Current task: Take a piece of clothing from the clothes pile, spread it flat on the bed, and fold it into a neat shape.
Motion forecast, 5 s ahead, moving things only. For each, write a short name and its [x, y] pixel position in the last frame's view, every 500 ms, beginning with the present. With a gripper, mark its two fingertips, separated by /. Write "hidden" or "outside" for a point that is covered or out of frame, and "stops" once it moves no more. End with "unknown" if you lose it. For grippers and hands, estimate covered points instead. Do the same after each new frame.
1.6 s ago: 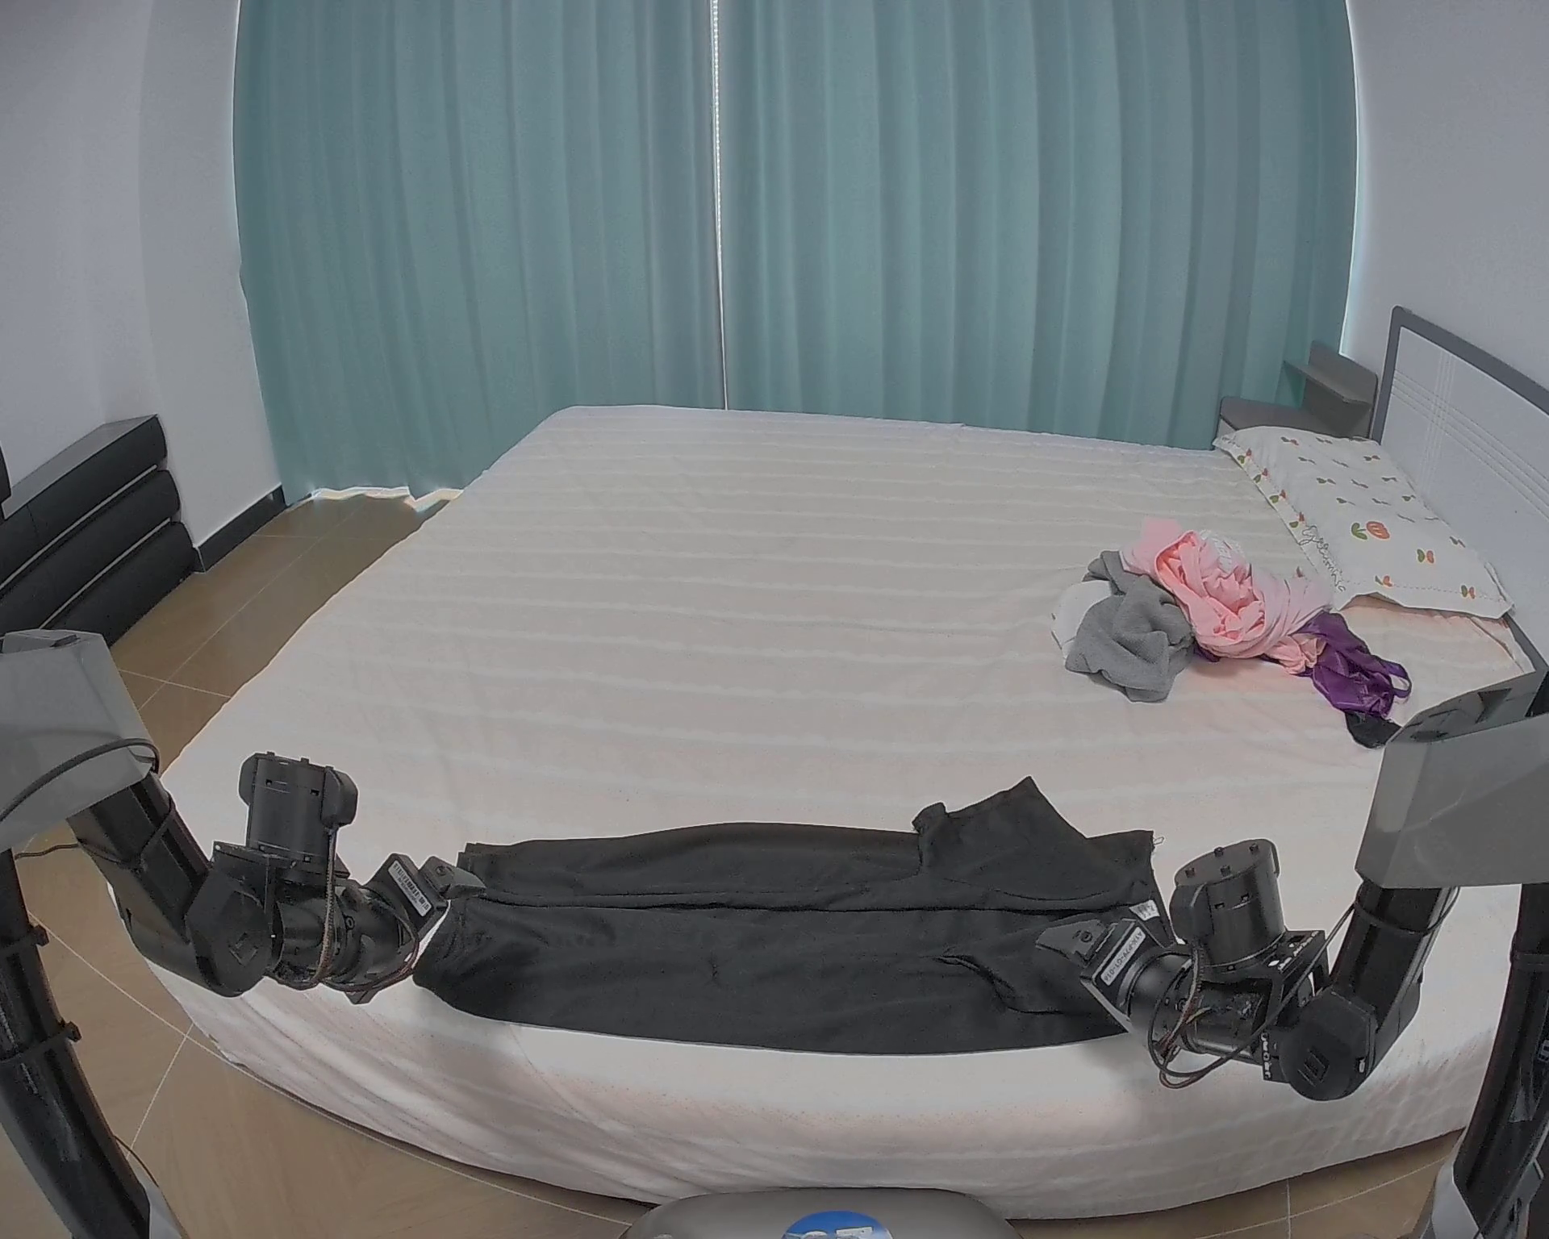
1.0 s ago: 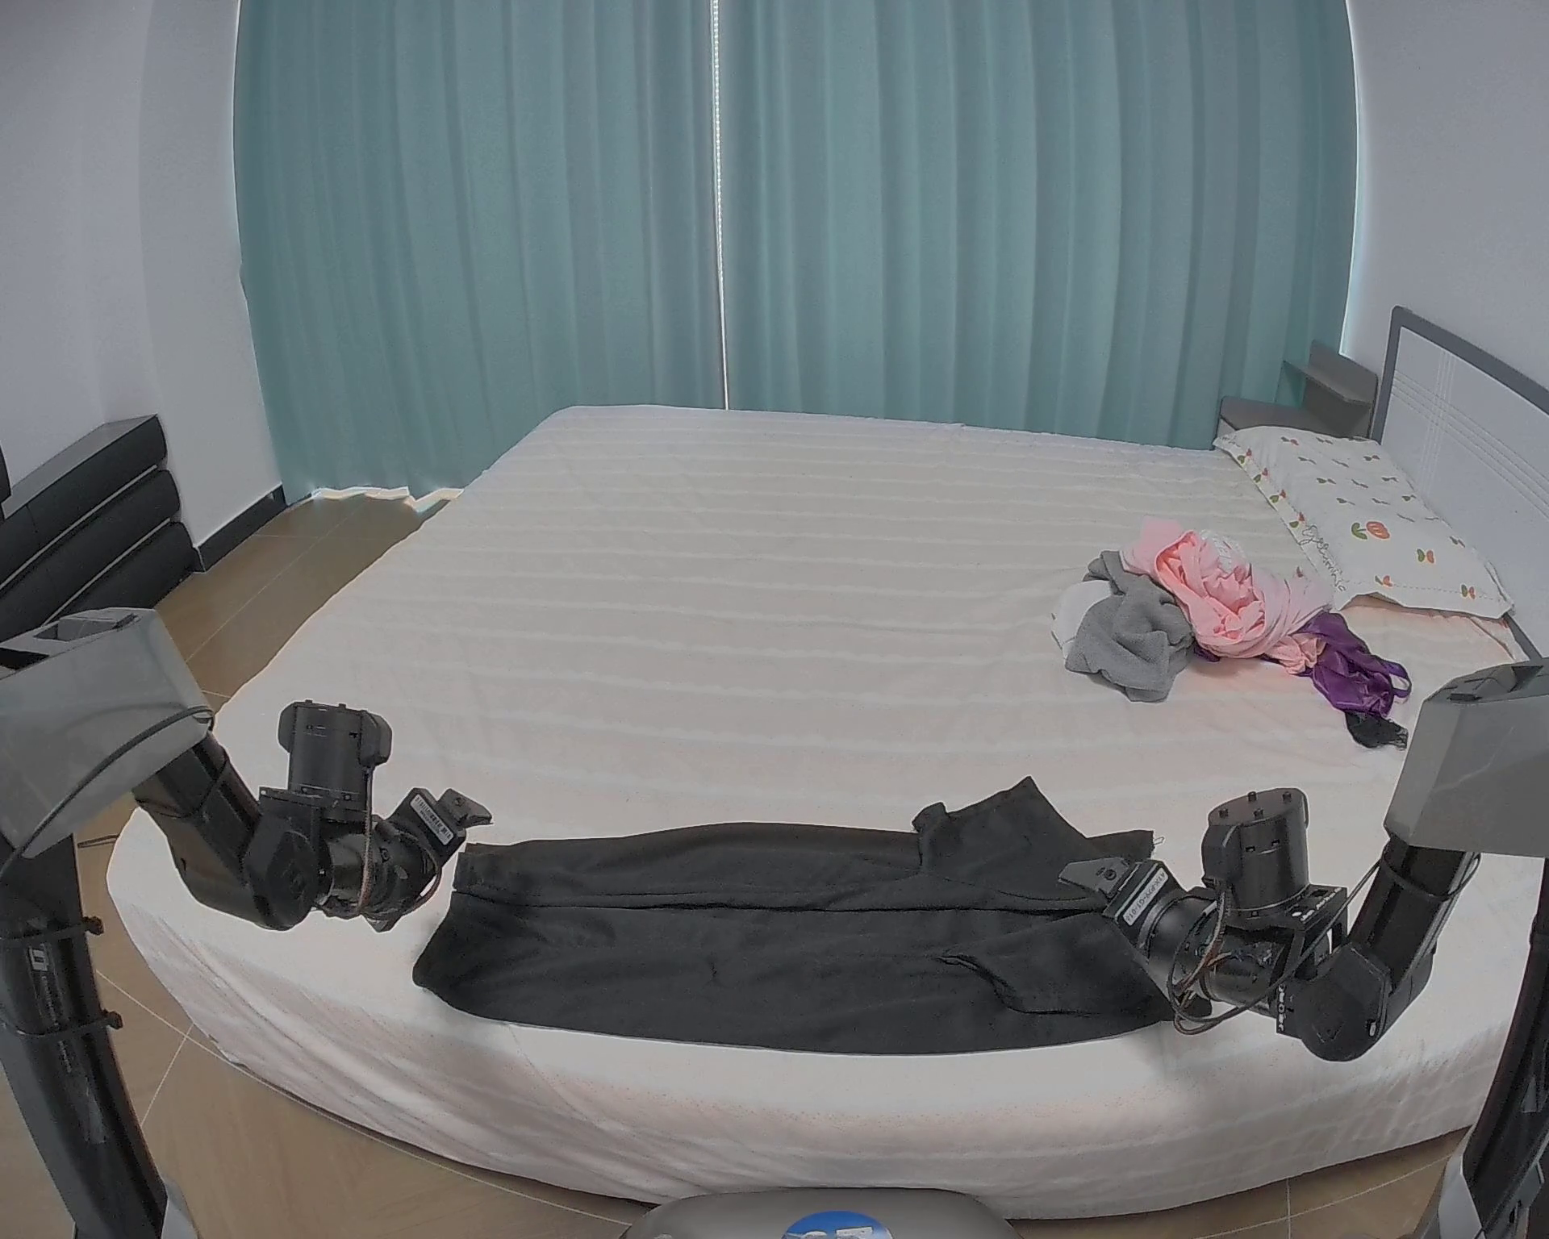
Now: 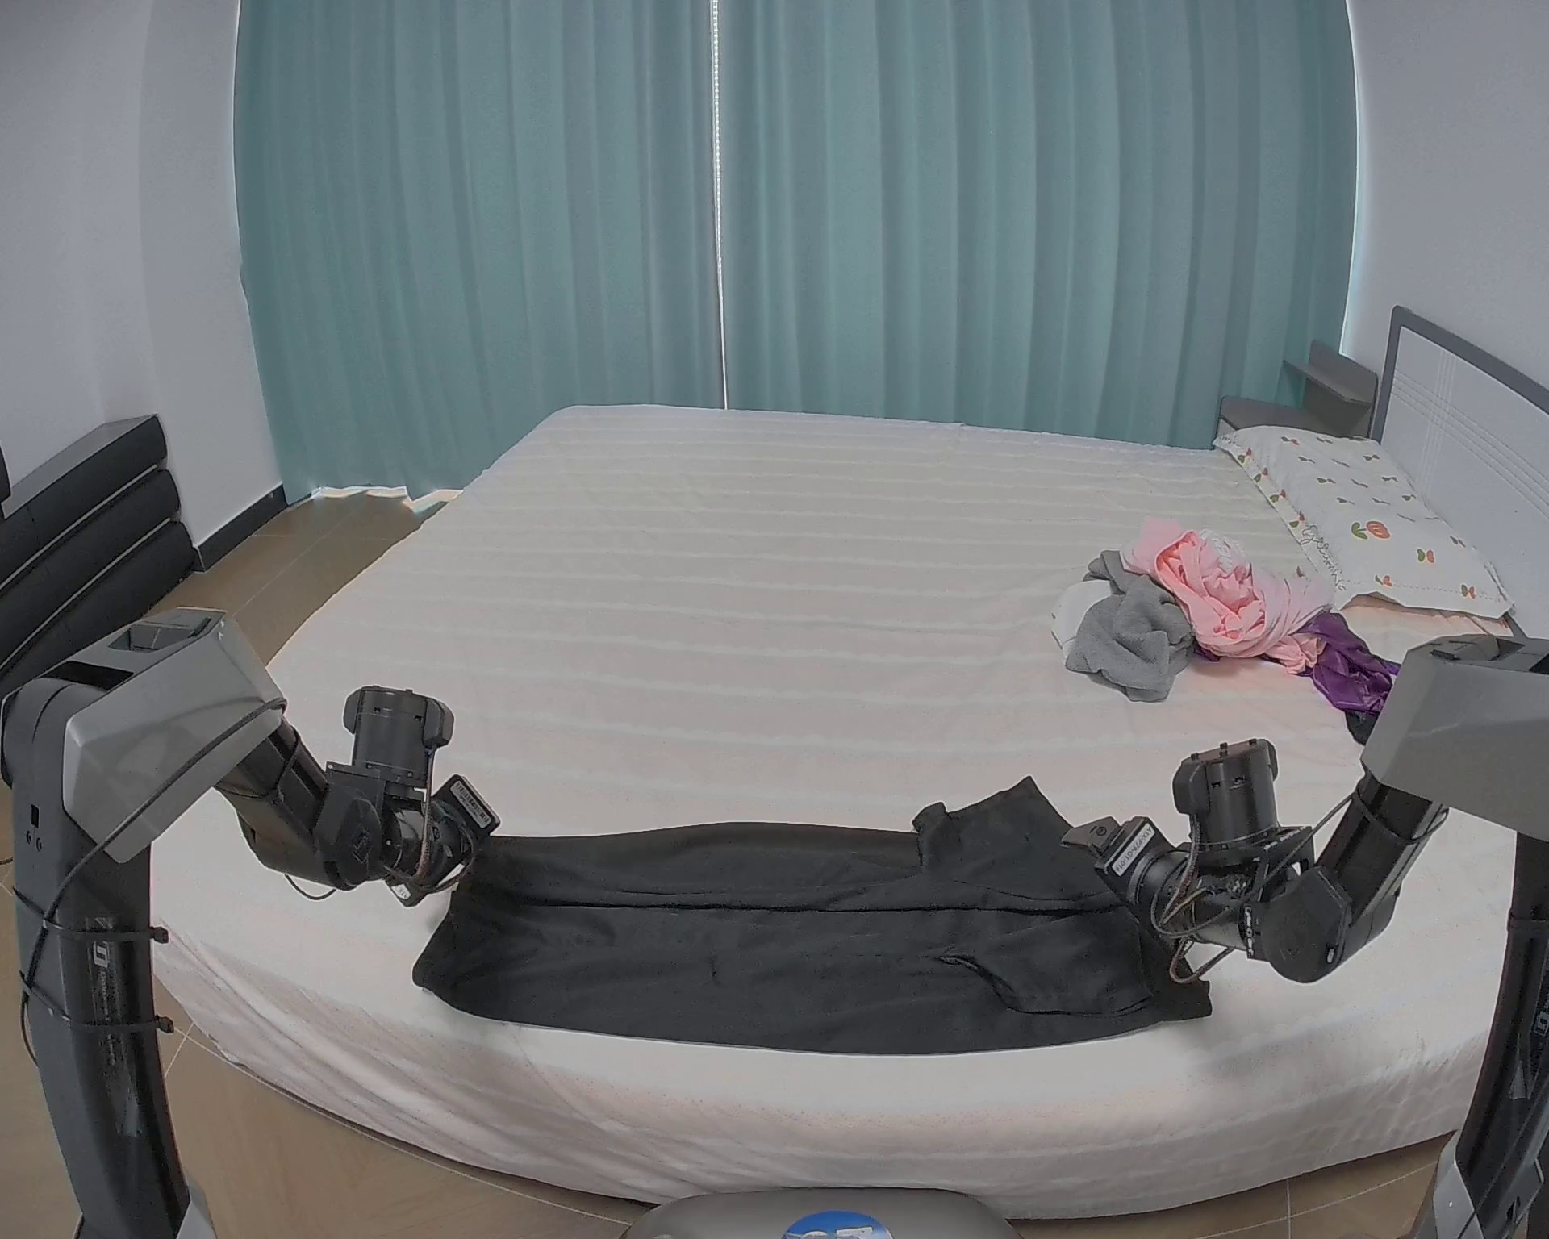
robot's left gripper: [465, 842]/[469, 838] [458, 818]/[462, 814] [457, 810]/[461, 806] [461, 829]/[467, 824] [434, 893]/[510, 832] [469, 861]/[474, 859] [455, 847]/[460, 845] [446, 842]/[451, 839] [445, 840]/[450, 837] [443, 841]/[448, 838] [443, 803]/[448, 800]
robot's right gripper: [1073, 841]/[1137, 914] [1066, 833]/[1134, 900] [1110, 849]/[1118, 857] [1138, 813]/[1141, 817] [1136, 824]/[1139, 827] [1133, 832]/[1137, 836] [1130, 841]/[1134, 845] [1126, 862]/[1129, 865] [1092, 826]/[1154, 886] [1117, 873]/[1125, 880] [1139, 832]/[1143, 835]

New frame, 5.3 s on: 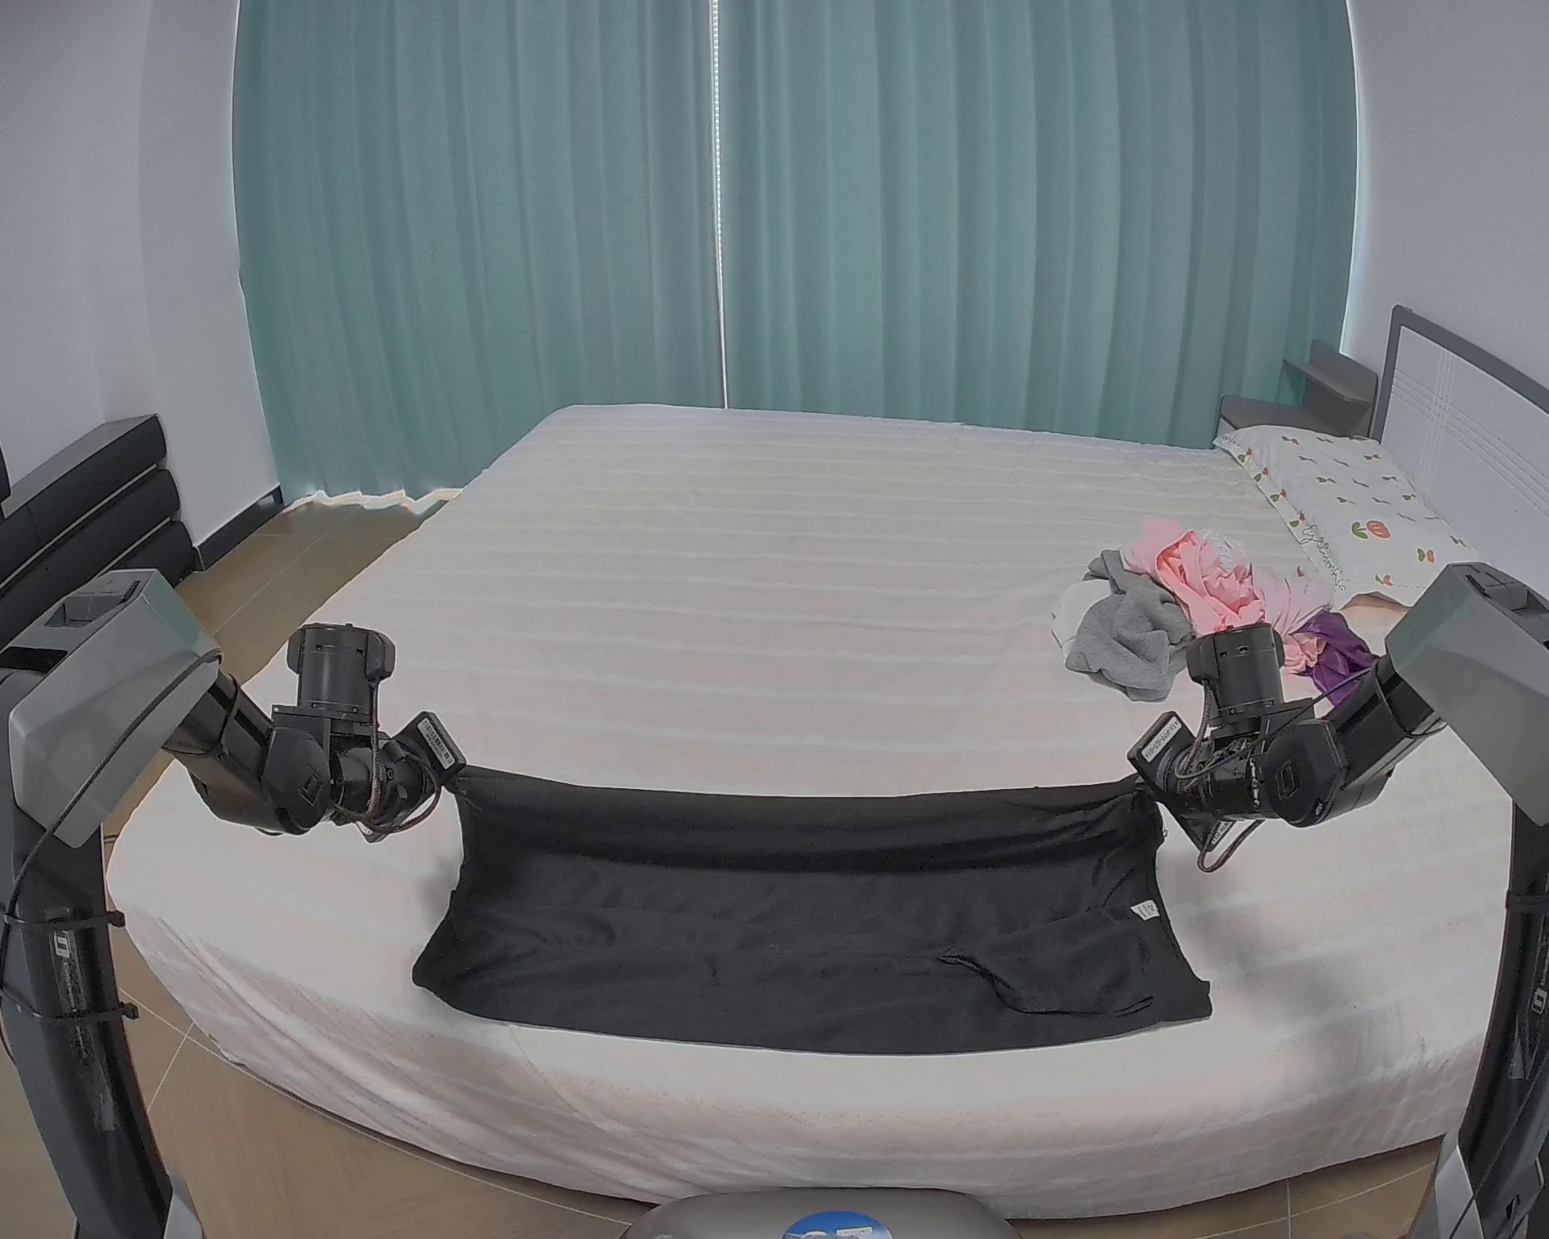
robot's left gripper: [440, 776]/[445, 773] [435, 833]/[440, 830] [404, 890]/[477, 827] [402, 888]/[463, 813] [404, 902]/[467, 827] [405, 905]/[468, 830] [406, 907]/[469, 833] [407, 907]/[474, 838] [423, 905]/[507, 873] [441, 886]/[526, 858] [457, 894]/[540, 866]
robot's right gripper: [1144, 786]/[1148, 790] [1147, 864]/[1153, 869] [1098, 818]/[1168, 885] [1045, 817]/[1124, 860] [1042, 828]/[1122, 861] [1096, 872]/[1100, 874] [1129, 898]/[1133, 900] [1105, 893]/[1172, 937] [1100, 895]/[1167, 954] [1093, 920]/[1161, 977] [1093, 923]/[1161, 981]

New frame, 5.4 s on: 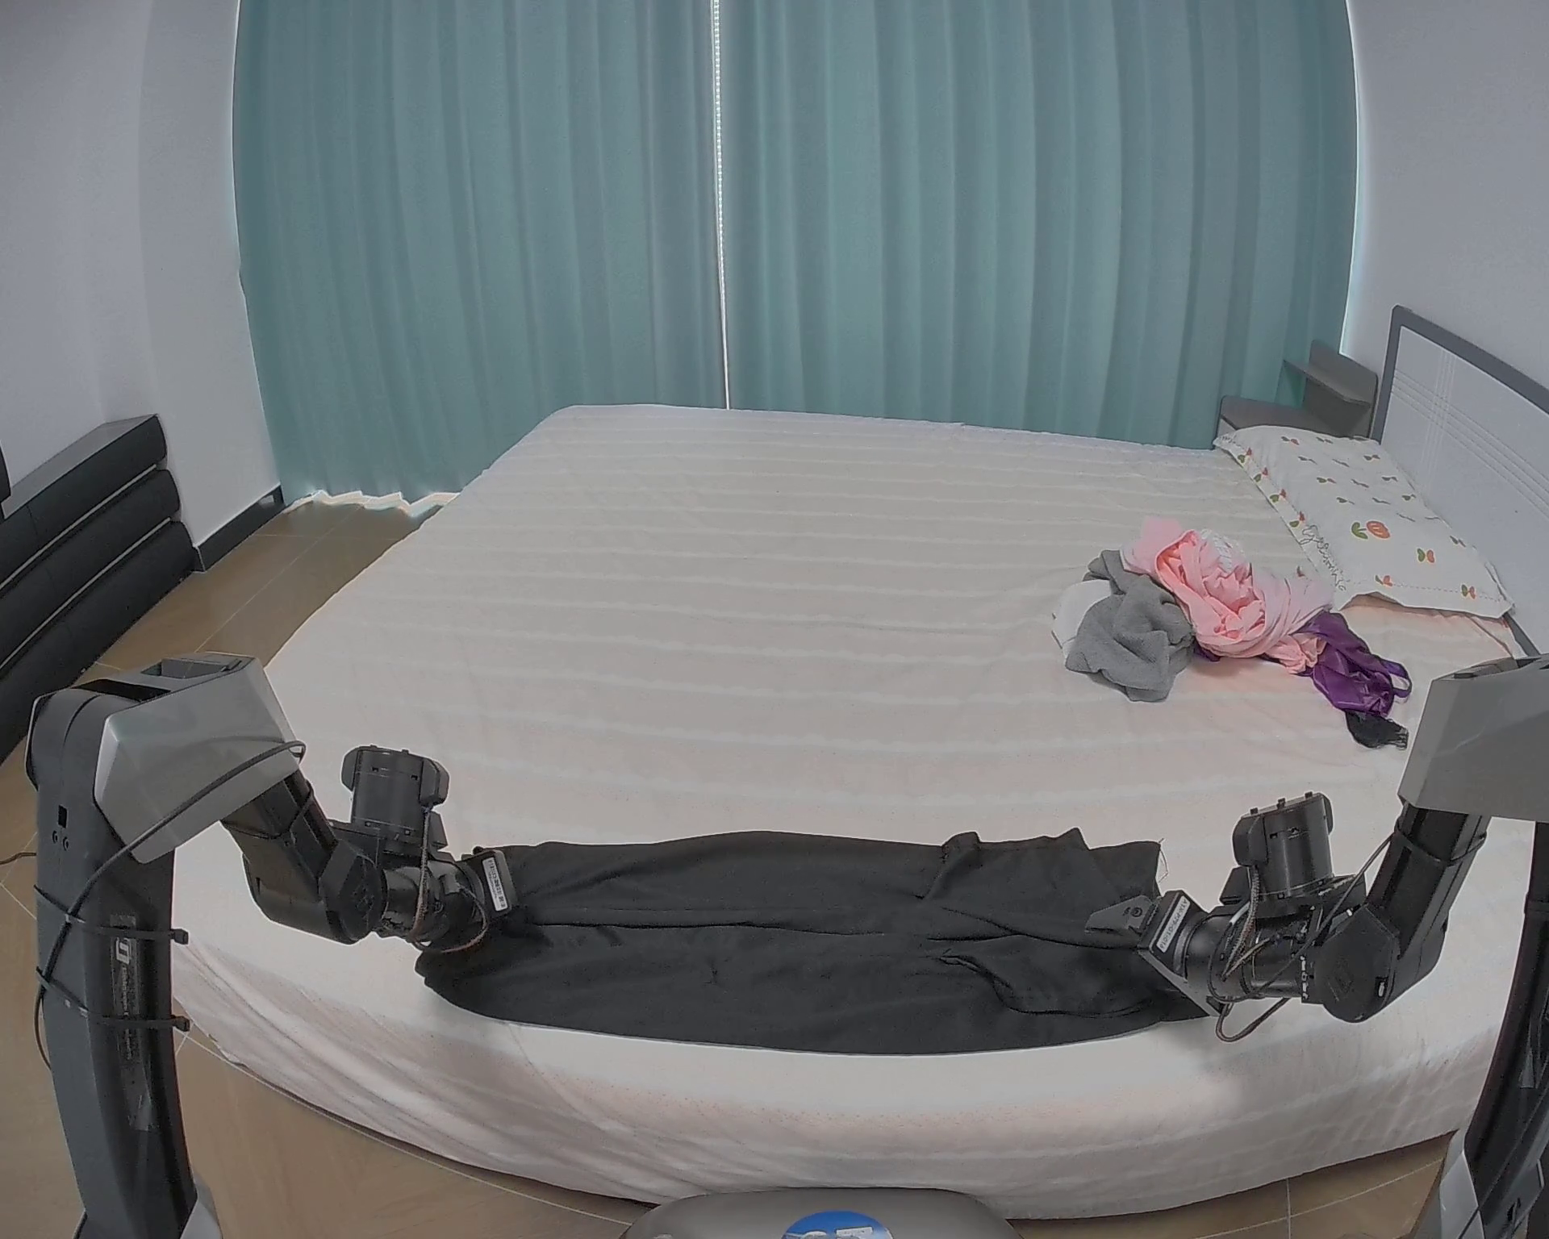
black shirt: [816, 941] [816, 937] [814, 921] [811, 910] [779, 912] [736, 915] [670, 921] [617, 928] stops
robot's left gripper: [496, 898]/[503, 895] [495, 895]/[502, 893] [496, 885]/[503, 883] [503, 856]/[510, 853] [520, 833]/[526, 829] [552, 803]/[559, 799] [633, 794]/[641, 790] [690, 810]/[699, 807] [640, 865]/[746, 821] [535, 898]/[627, 831] [516, 917]/[601, 842]
robot's right gripper: [1092, 925]/[1161, 982] [1095, 922]/[1162, 982] [1096, 921]/[1162, 981] [1097, 918]/[1162, 978] [1098, 914]/[1162, 977] [1100, 899]/[1160, 966] [1099, 902]/[1159, 969] [1099, 906]/[1159, 972] [1098, 907]/[1158, 974] [1094, 898]/[1155, 964] [1069, 896]/[1136, 958]

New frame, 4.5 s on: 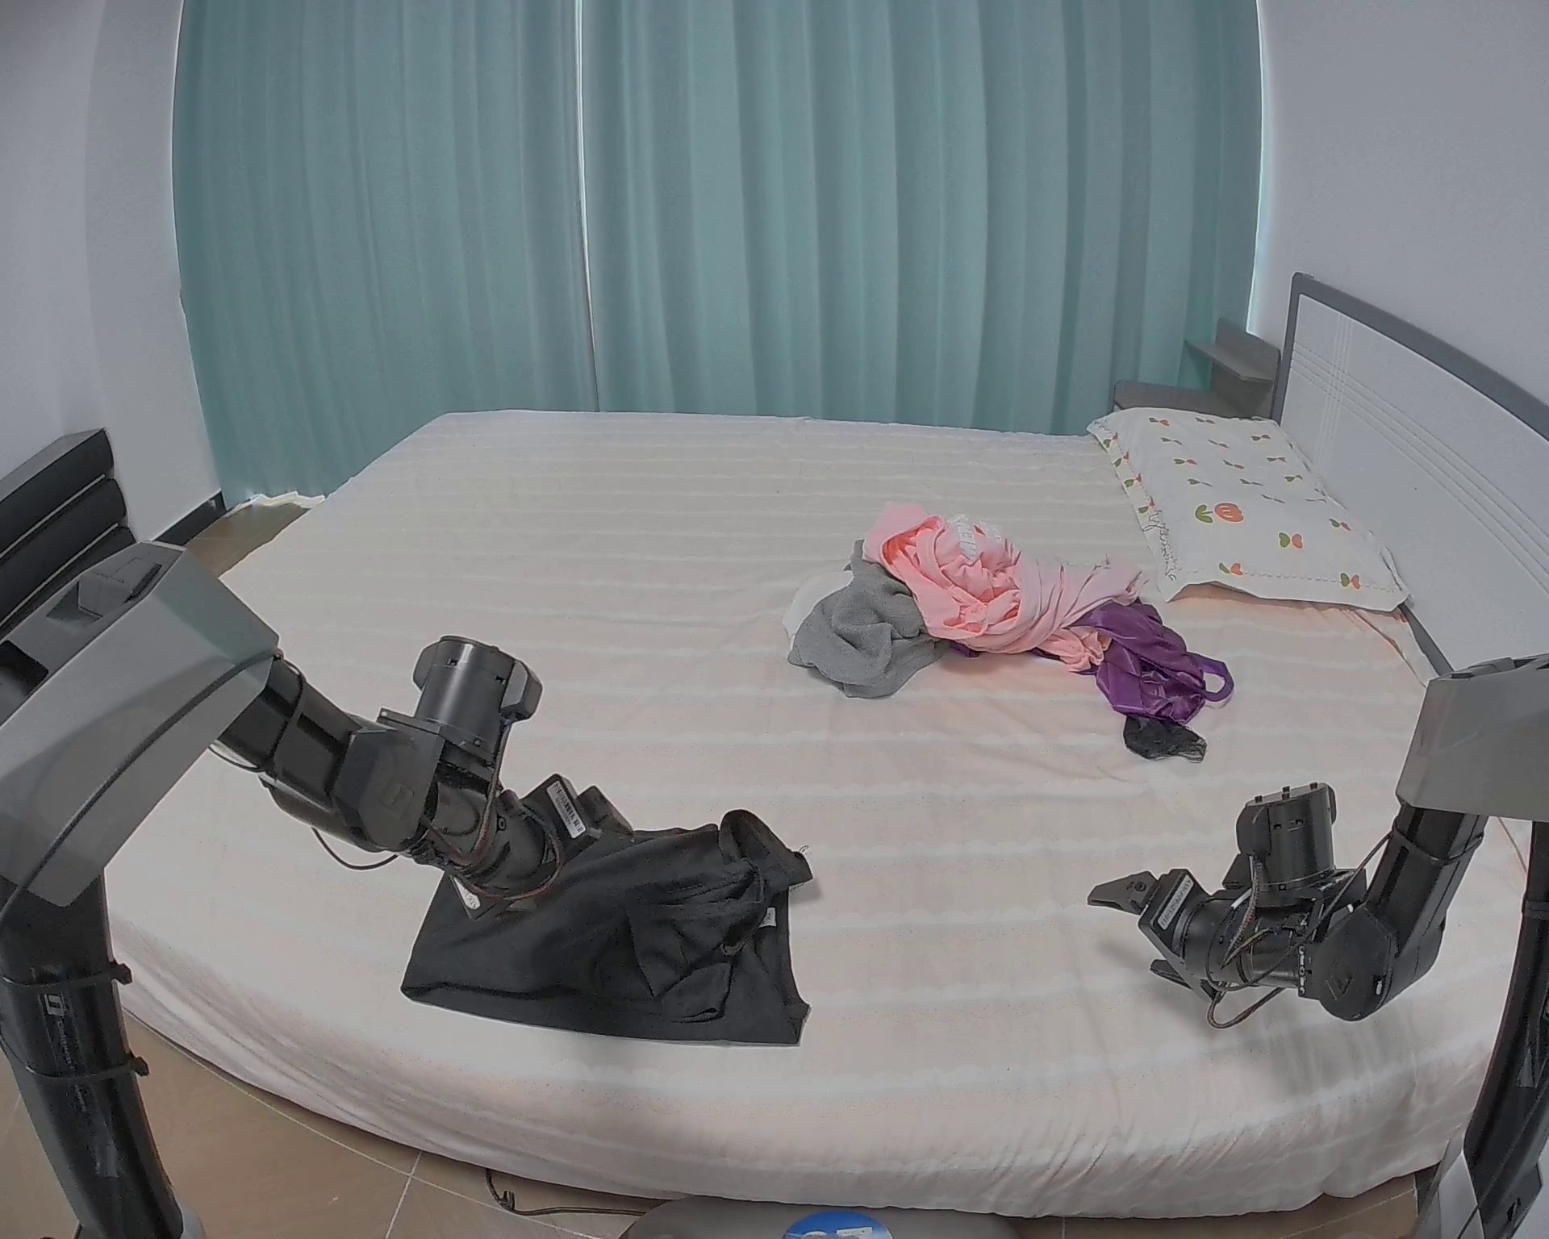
black shirt: [617, 934] [620, 934] [707, 932] [821, 929] [913, 929] [917, 939] stops
robot's left gripper: [535, 898]/[627, 831] [516, 917]/[601, 842] [499, 905]/[576, 823] [507, 913]/[582, 831] stops
robot's right gripper: [1094, 898]/[1155, 964] [1069, 896]/[1136, 958] [1004, 897]/[1096, 943] [941, 894]/[1043, 932] [947, 889]/[1055, 916] [981, 918]/[1090, 932] [1075, 958]/[1181, 971] [1081, 911]/[1177, 939] [1057, 948]/[1096, 954] [1104, 973]/[1111, 974] [1054, 890]/[1146, 916]

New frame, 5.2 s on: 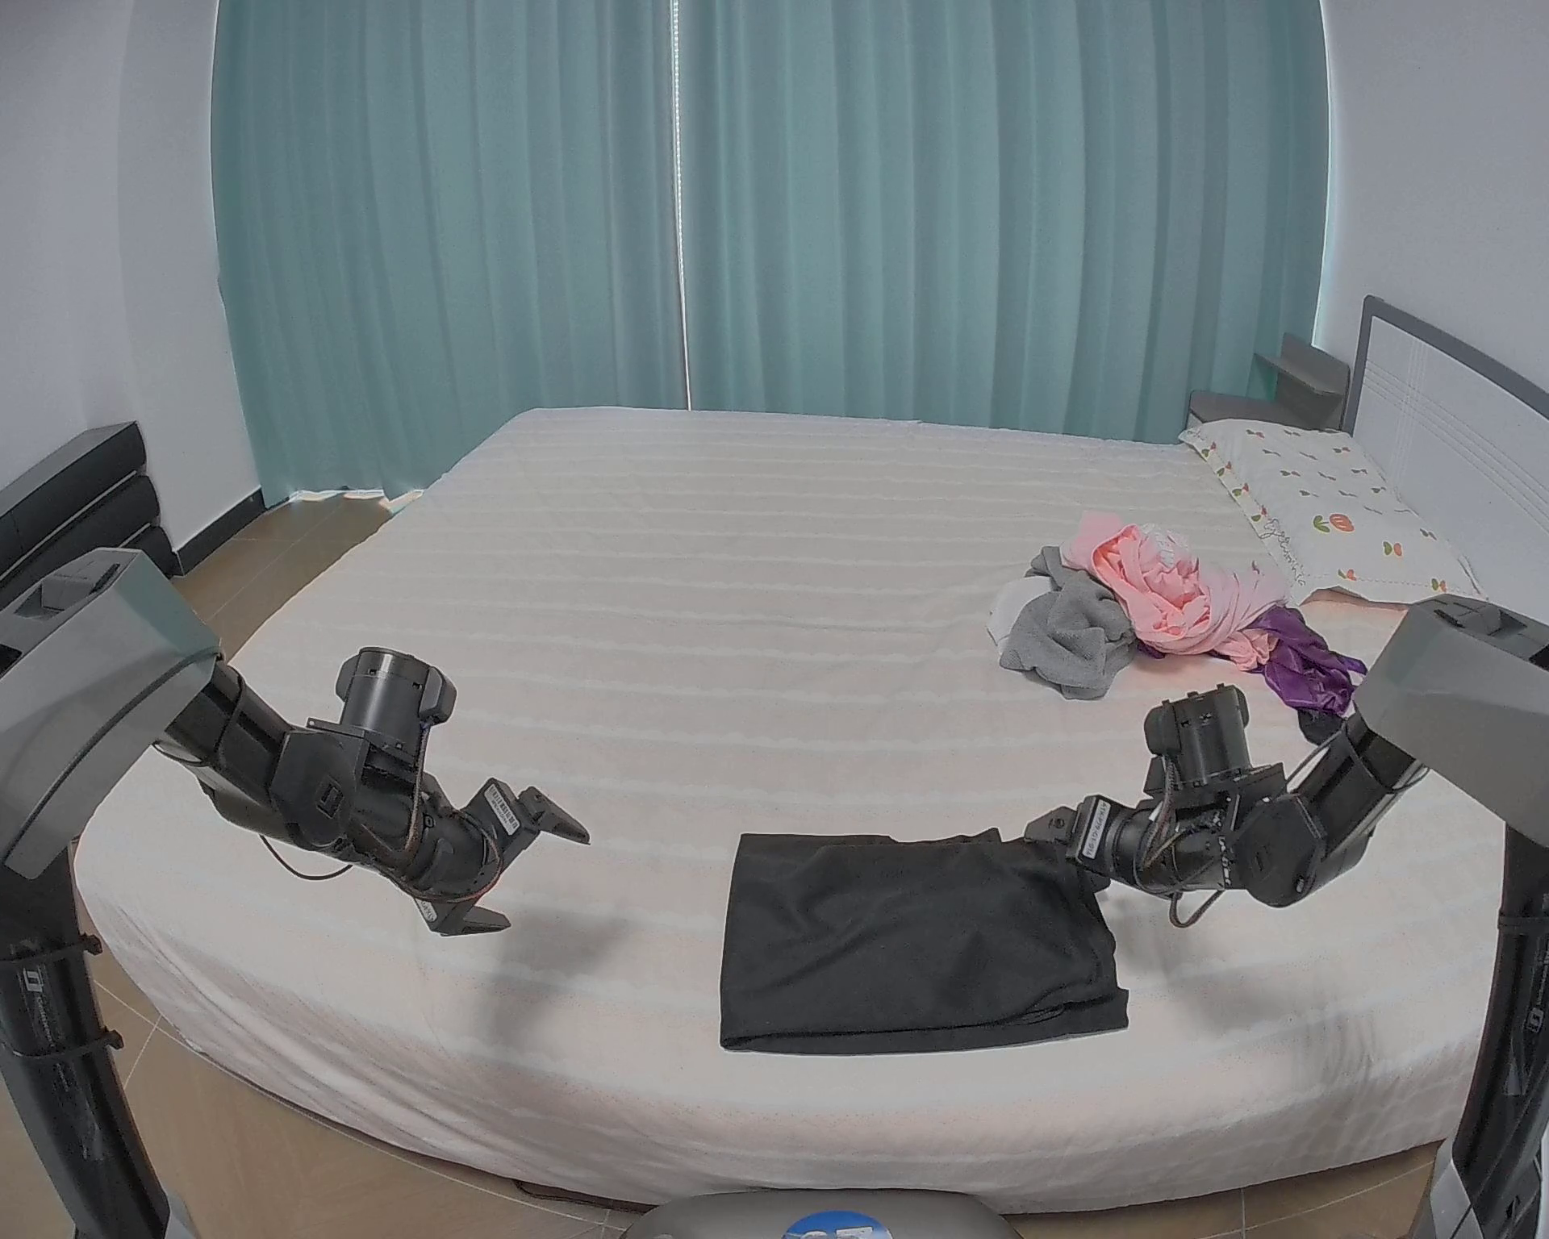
robot's left gripper: [508, 917]/[583, 836] [511, 914]/[586, 833] [526, 914]/[604, 835] [612, 874]/[700, 807] [686, 861]/[774, 801] [702, 874]/[790, 819] [745, 855]/[750, 852] [729, 854]/[734, 850] [698, 871]/[703, 867] [682, 887]/[687, 882] [684, 870]/[689, 865]
robot's right gripper: [1032, 834]/[1119, 869] [1007, 803]/[1086, 845] [1056, 827]/[1061, 830] [1074, 816]/[1079, 819] [1074, 817]/[1079, 820] [1073, 818]/[1077, 821] [1072, 817]/[1077, 821] [1040, 798]/[1112, 849] [1057, 853]/[1134, 895] [1059, 893]/[1137, 932] [1040, 890]/[1120, 926]

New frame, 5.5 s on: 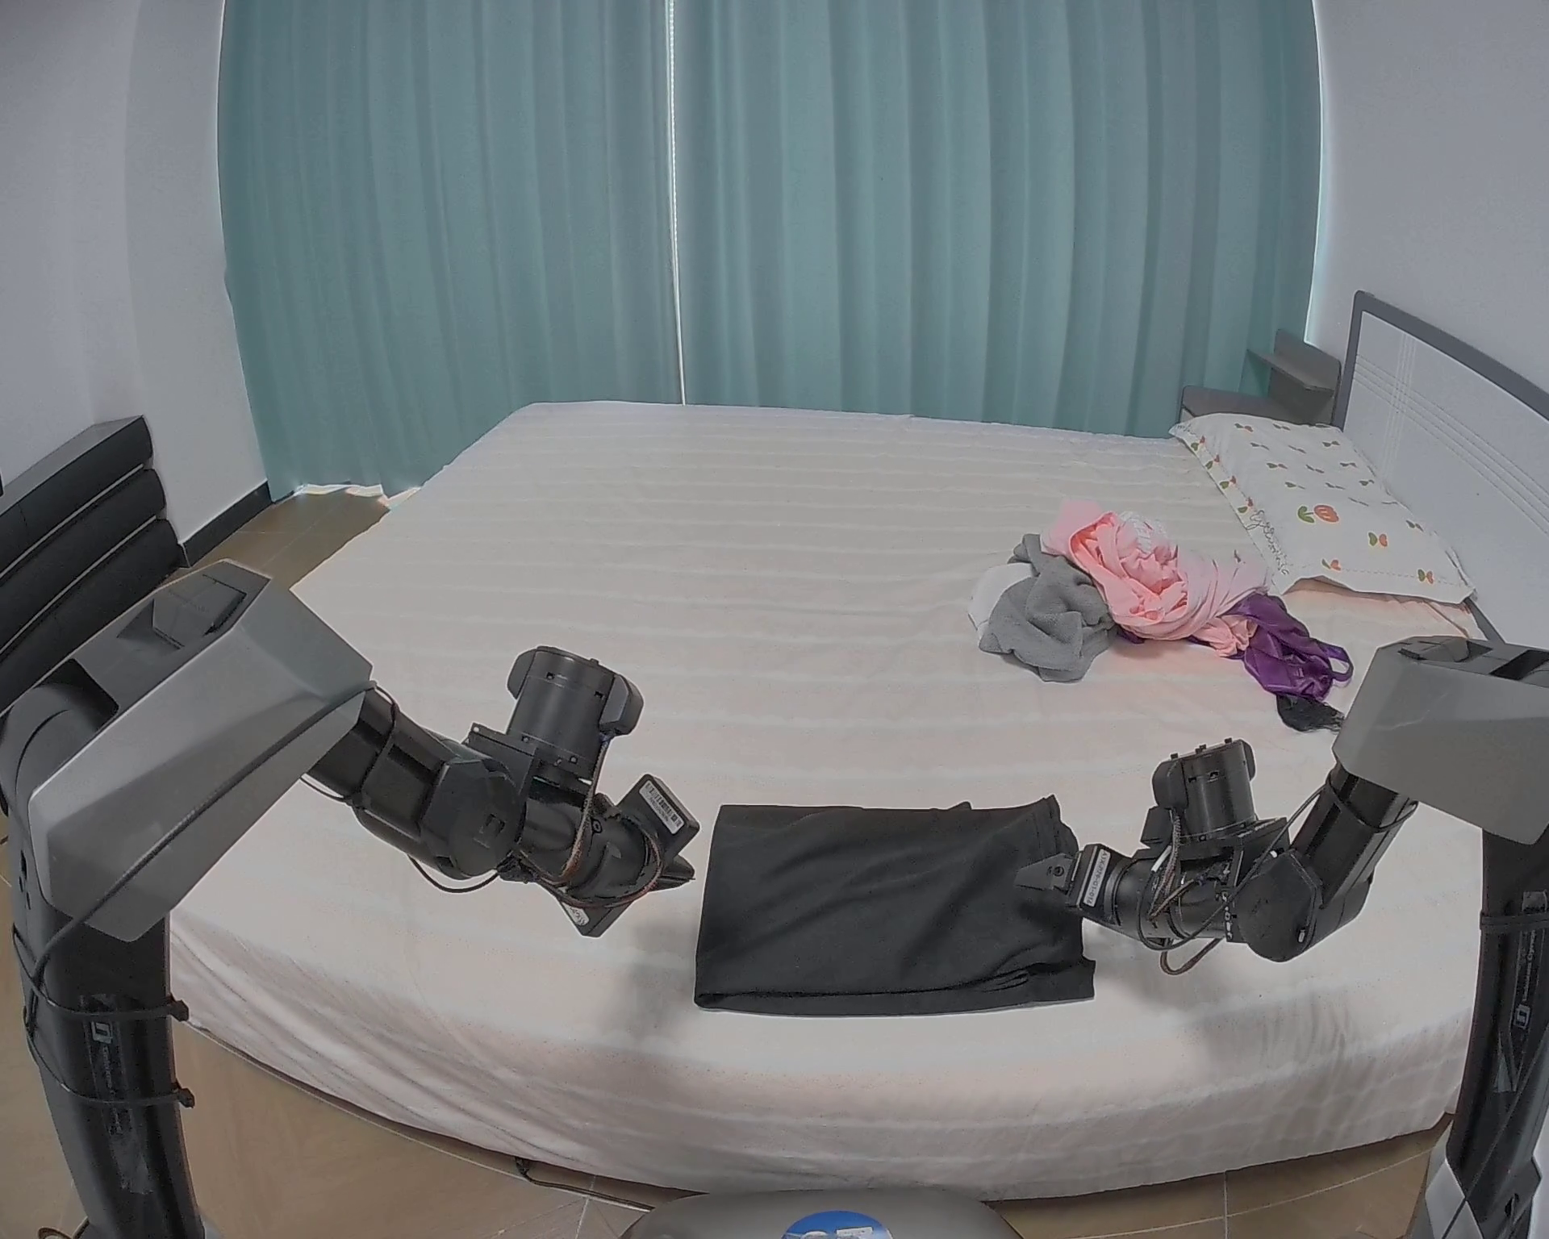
black shirt: [893, 907] [894, 908] [895, 910] [895, 910] [895, 910] [896, 909] [900, 907] [900, 907] [900, 907] [885, 911] [860, 917]
robot's left gripper: [680, 871]/[684, 866] [667, 869]/[671, 865] [663, 870]/[668, 866] [663, 875]/[667, 870] [662, 878]/[667, 873] [665, 878]/[670, 873] [670, 867]/[674, 862] [647, 880]/[701, 821] [629, 887]/[707, 799] [644, 879]/[720, 788] [649, 881]/[728, 793]
robot's right gripper: [1021, 880]/[1102, 916] [1043, 914]/[1067, 923] [1075, 942]/[1083, 945] [1028, 852]/[1108, 889] [1010, 775]/[1080, 826] [1054, 798]/[1059, 801] [1064, 804]/[1070, 809] [1044, 769]/[1111, 828] [1055, 767]/[1119, 832] [1057, 772]/[1123, 837] [1061, 781]/[1126, 845]

